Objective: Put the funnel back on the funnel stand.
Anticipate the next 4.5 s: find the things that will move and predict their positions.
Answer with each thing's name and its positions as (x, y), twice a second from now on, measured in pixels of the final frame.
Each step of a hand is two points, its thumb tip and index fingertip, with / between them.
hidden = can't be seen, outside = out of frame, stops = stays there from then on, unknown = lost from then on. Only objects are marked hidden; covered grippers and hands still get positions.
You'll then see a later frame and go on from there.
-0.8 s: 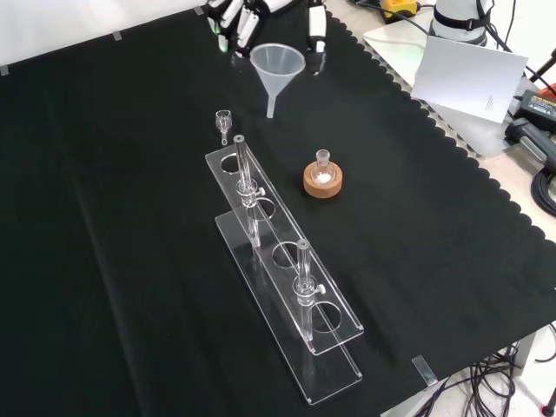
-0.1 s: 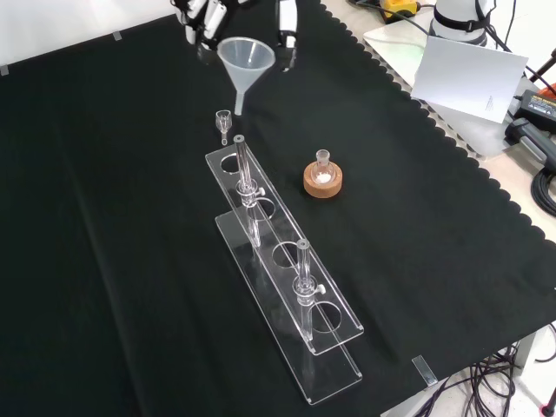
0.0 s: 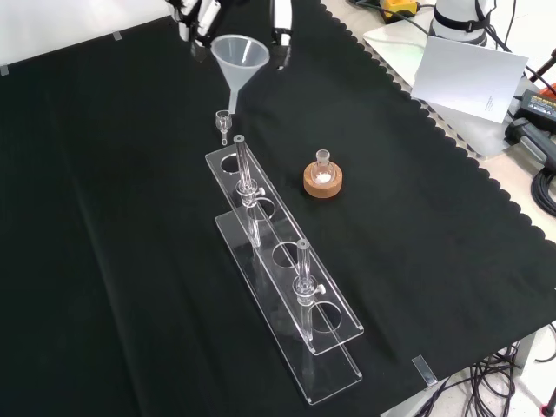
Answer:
translucent plastic funnel: (239, 63) (228, 72) (219, 82) (223, 99) (227, 115) (228, 126) (229, 137) (229, 146) (229, 148) (229, 151)
five-fingered robot hand: (280, 65)/(201, 57) (268, 74)/(189, 67) (261, 83)/(181, 77) (264, 98)/(186, 98) (266, 113)/(190, 117) (265, 123)/(191, 131) (265, 134)/(192, 145) (266, 138)/(193, 151) (272, 122)/(191, 130) (278, 106)/(189, 109)

